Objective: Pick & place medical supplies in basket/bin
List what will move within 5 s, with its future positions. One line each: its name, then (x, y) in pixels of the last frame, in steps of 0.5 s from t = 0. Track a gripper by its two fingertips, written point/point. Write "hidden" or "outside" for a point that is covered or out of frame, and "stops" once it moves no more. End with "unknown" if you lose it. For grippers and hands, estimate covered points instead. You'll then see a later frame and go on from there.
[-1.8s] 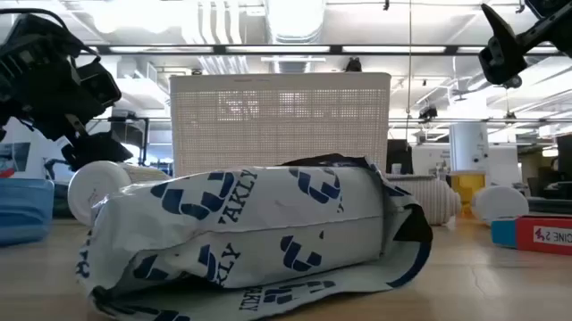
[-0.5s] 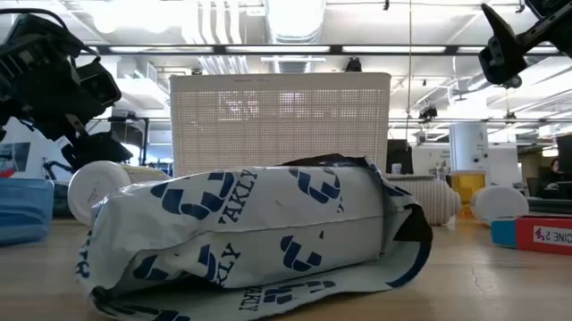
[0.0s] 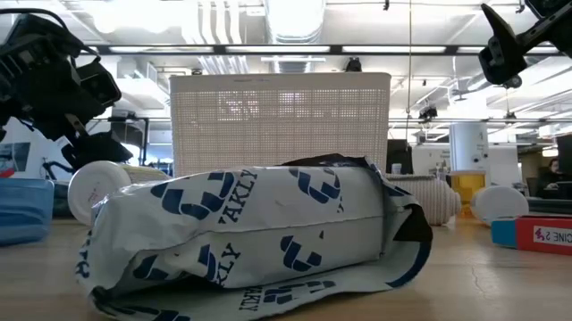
robot's right gripper: outside/(485, 5) outside/(485, 4) outside/(465, 34) outside/(449, 55) (443, 37)/(439, 92) (429, 52)/(442, 110) (469, 118)/(506, 134) (465, 161)/(495, 160) (463, 186)/(479, 182) (466, 191)/(475, 187) (482, 178)/(490, 179)

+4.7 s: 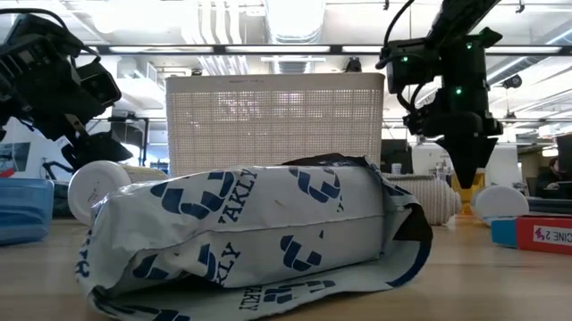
robot's left gripper: (122, 162)/(101, 127) (122, 162)/(101, 127) (122, 162)/(101, 127) (122, 162)/(101, 127) (122, 162)/(101, 127) (122, 161)/(133, 115) (139, 128)/(158, 89) (107, 135)/(137, 122) (101, 165)/(135, 167) (100, 186)/(136, 187) (108, 190)/(145, 189)
robot's right gripper: (466, 188)/(474, 185) (480, 134)/(486, 145) outside (310, 44)/(328, 59) outside/(321, 22) outside/(340, 20) outside/(340, 21) (325, 2)/(341, 25) (326, 4)/(341, 26) (326, 9)/(342, 29) (325, 10)/(341, 29)

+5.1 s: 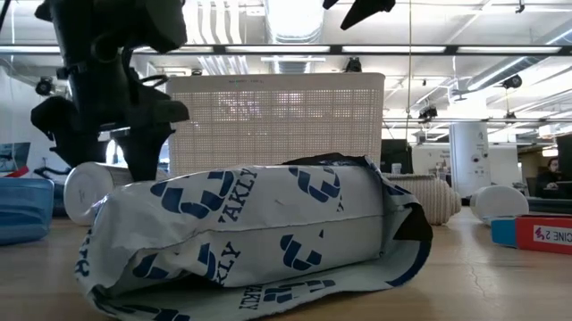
white bottle with yellowish label: (117, 193) (131, 148) (144, 103) (203, 29) hidden hidden hidden hidden hidden hidden hidden
white pill bottle: (500, 206) (500, 206) (500, 206) (500, 206) (500, 206) (500, 206) (501, 206) (510, 205) (519, 205) hidden hidden
robot's left gripper: (106, 196)/(143, 195) (99, 201)/(133, 200) (137, 116)/(164, 105) (210, 19)/(230, 7) (216, 56)/(240, 47) (219, 29)/(244, 4) (193, 52)/(222, 23) (194, 46)/(223, 16) (194, 46)/(223, 16) (194, 46)/(223, 16) (200, 32)/outside
robot's right gripper: (325, 10)/(341, 29) (325, 10)/(341, 29) (324, 9)/(340, 29) (324, 9)/(340, 29) (351, 19)/(365, 37) (441, 60)/(457, 72) (483, 146)/(536, 155) (458, 201)/(526, 216) (491, 216)/(528, 221) (388, 7)/(400, 38) (313, 0)/(325, 12)

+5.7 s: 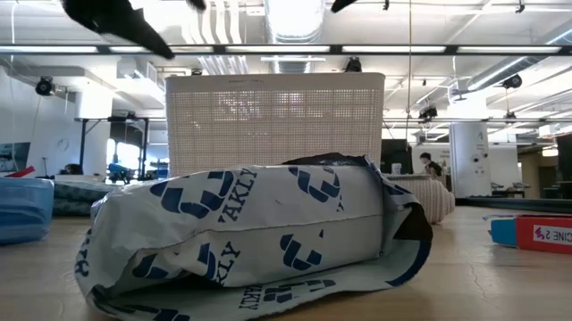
robot's left gripper: (173, 58)/(202, 20) (173, 136)/(158, 123) (182, 160)/(167, 161) (176, 190)/(148, 199) (176, 209)/(161, 217) (156, 97)/(141, 89) (235, 53)/(237, 57) (231, 80)/(241, 79) (238, 34)/(244, 22) (219, 87)/(209, 78) (227, 140)/(219, 140)
robot's right gripper: outside/(333, 10) outside/(365, 3) outside/(369, 10) outside/(369, 10) outside/(369, 10) outside/(368, 10) outside/(368, 6) outside/(388, 13) outside/(370, 6) outside/(357, 0) outside/(359, 1)

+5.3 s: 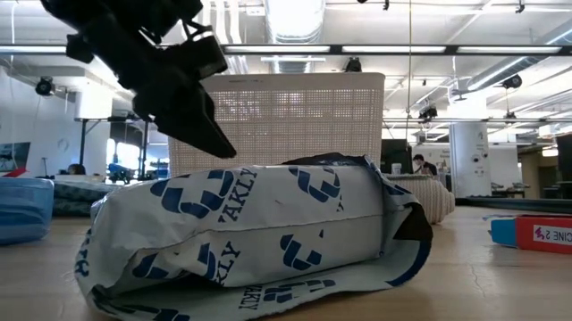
white pill bottle: hidden hidden hidden hidden (128, 136) (147, 27) (195, 14) (232, 62) hidden hidden hidden
robot's left gripper: (229, 151)/(227, 152) (236, 167)/(231, 174) (229, 206)/(222, 216) (206, 212)/(208, 215) (111, 154)/(114, 150) (144, 11)/outside (197, 35)/(205, 21) (233, 79)/(242, 69) (228, 44)/(239, 27) (172, 20)/outside (154, 41)/outside
robot's right gripper: outside/(359, 2) outside/(360, 3) outside/(362, 11) outside/(363, 16) outside outside outside outside/(348, 10) (360, 9)/(378, 25) (496, 45)/(497, 77) outside

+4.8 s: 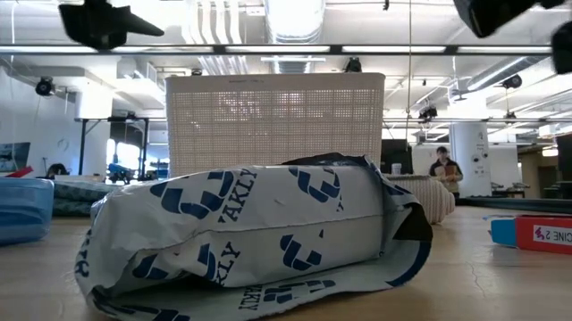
robot's left gripper: (162, 31)/outside (156, 28)/outside (132, 14)/outside (117, 27)/outside (120, 39)/outside (125, 41)/outside (125, 66)/(131, 19) (127, 81)/(134, 38) stops
robot's right gripper: outside outside outside outside outside/(401, 1) (313, 28)/(328, 39) (297, 49)/(317, 70) (354, 10)/(373, 47) (418, 97)/(417, 103) (395, 165)/(389, 159) (398, 212)/(398, 205)

